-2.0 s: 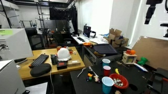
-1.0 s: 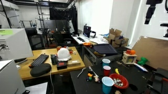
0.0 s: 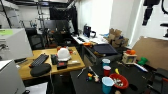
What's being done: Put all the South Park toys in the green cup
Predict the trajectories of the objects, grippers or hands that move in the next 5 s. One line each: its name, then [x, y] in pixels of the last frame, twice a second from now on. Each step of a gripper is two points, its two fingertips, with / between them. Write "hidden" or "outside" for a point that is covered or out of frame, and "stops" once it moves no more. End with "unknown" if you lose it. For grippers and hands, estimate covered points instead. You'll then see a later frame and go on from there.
gripper: [144, 22]/[144, 25] [131, 28]/[131, 31] [116, 38]/[116, 41] [105, 48]/[104, 52] [97, 57]/[96, 62] [95, 65]/[97, 70] [94, 67]/[97, 73] [93, 70]/[96, 76] [95, 72]/[96, 78] [96, 73]/[98, 80] [97, 76]/[99, 83]

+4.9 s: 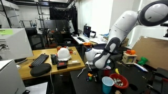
beige and pink South Park toy: [97, 79] [97, 79] [97, 79] [97, 79] [96, 79] [95, 77] [92, 72] [91, 65] [93, 57] [99, 55] [104, 56]
gripper: [97, 75]/[98, 82] [97, 77]/[97, 83] [95, 76]/[96, 82] [95, 78]/[96, 82] [95, 79]/[95, 82] [94, 77]/[94, 80] [91, 71]/[91, 73] [89, 65]/[89, 67] [92, 56]/[91, 58] [99, 54]/[97, 56] [105, 55]/[103, 56]

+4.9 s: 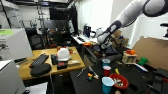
beige and pink South Park toy: [104, 55] [106, 57] [106, 60] hidden hidden hidden hidden hidden hidden hidden hidden
gripper: [104, 55]/[102, 56] [107, 57]/[104, 59] [107, 58]/[104, 59] [106, 56]/[102, 59] [101, 55]/[96, 58] [97, 58]/[92, 61] [92, 61]/[88, 65] [90, 64]/[85, 69] [90, 67]/[86, 72] [89, 71]/[87, 77] [90, 73]/[90, 79]

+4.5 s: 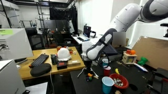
green South Park toy: [90, 79] [90, 79] [90, 79] [90, 79] [90, 79] [90, 79] [90, 79] [90, 79] [89, 79] [89, 76] [91, 68]
gripper: [89, 71]/[87, 76] [90, 73]/[89, 79] [90, 73]/[91, 79] [91, 74]/[92, 80] [91, 75]/[92, 81] [92, 77]/[93, 82] [90, 79]/[91, 84] [90, 77]/[90, 82] [90, 78]/[90, 80] [90, 76]/[90, 78] [91, 67]/[91, 69]

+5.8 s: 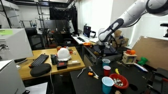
green South Park toy: [101, 57] [106, 59] [106, 60] [106, 62] stops
gripper: [102, 57]/[101, 58] [108, 59]/[107, 60] [109, 59]/[107, 61] [108, 58]/[104, 61] [102, 59]/[98, 62] [98, 62]/[95, 66] [94, 64]/[92, 68] [93, 67]/[91, 72] [93, 69]/[91, 75] [92, 68]/[90, 74] [93, 71]/[90, 76]

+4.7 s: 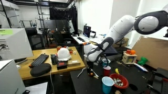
orange South Park toy: [91, 74] [91, 74] [91, 74] [90, 75] [90, 75] [91, 75] [91, 75] [90, 75] [88, 77] [86, 77] [86, 77]
gripper: [92, 69]/[90, 74] [93, 71]/[90, 76] [92, 71]/[89, 76] [92, 72]/[88, 77] [91, 73]/[88, 77] [92, 75]/[89, 79] [93, 76]/[90, 80] [93, 75]/[90, 80] [89, 76]/[86, 80] [86, 76]/[84, 81] [85, 74]/[84, 79]

